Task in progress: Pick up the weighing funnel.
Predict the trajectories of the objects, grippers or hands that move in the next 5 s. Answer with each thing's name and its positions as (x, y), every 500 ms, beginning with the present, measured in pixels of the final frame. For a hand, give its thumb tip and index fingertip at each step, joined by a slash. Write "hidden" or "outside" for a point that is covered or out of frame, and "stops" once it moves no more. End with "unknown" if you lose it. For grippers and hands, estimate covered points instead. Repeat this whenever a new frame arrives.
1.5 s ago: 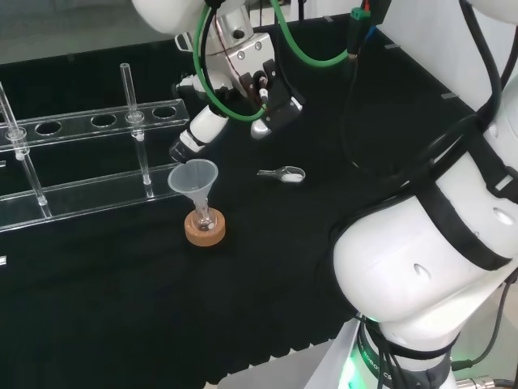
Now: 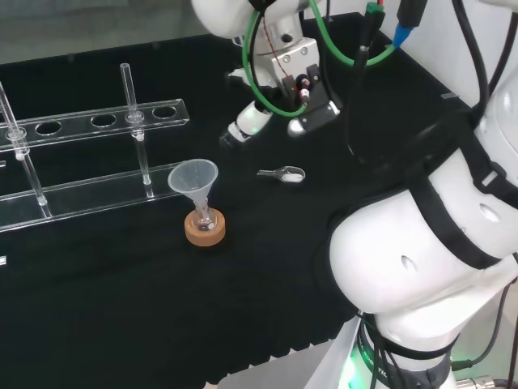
white and black robot hand: (226, 142)/(229, 80) (248, 142)/(256, 81) (264, 146)/(272, 89) (275, 152)/(282, 103) (287, 158)/(291, 118) (284, 167)/(290, 127) (281, 177)/(288, 136) (280, 182)/(288, 145) (280, 187)/(288, 152) (281, 193)/(290, 158) (281, 194)/(290, 161)

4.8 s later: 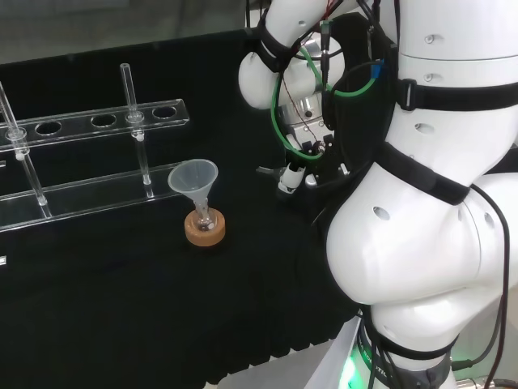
clear glass weighing funnel with white powder: (281, 174) (281, 174) (281, 175) (282, 176) (282, 177) (282, 175) (284, 174) (284, 172) (281, 166) (279, 153) (276, 139)
white and black robot hand: (282, 196)/(291, 162) (280, 191)/(290, 160) (280, 190)/(290, 161) (281, 190)/(290, 163) (282, 190)/(290, 165) (283, 188)/(291, 165) (285, 186)/(293, 165) (286, 184)/(294, 163) (284, 178)/(291, 157) (283, 165)/(290, 144) (283, 151)/(288, 130)

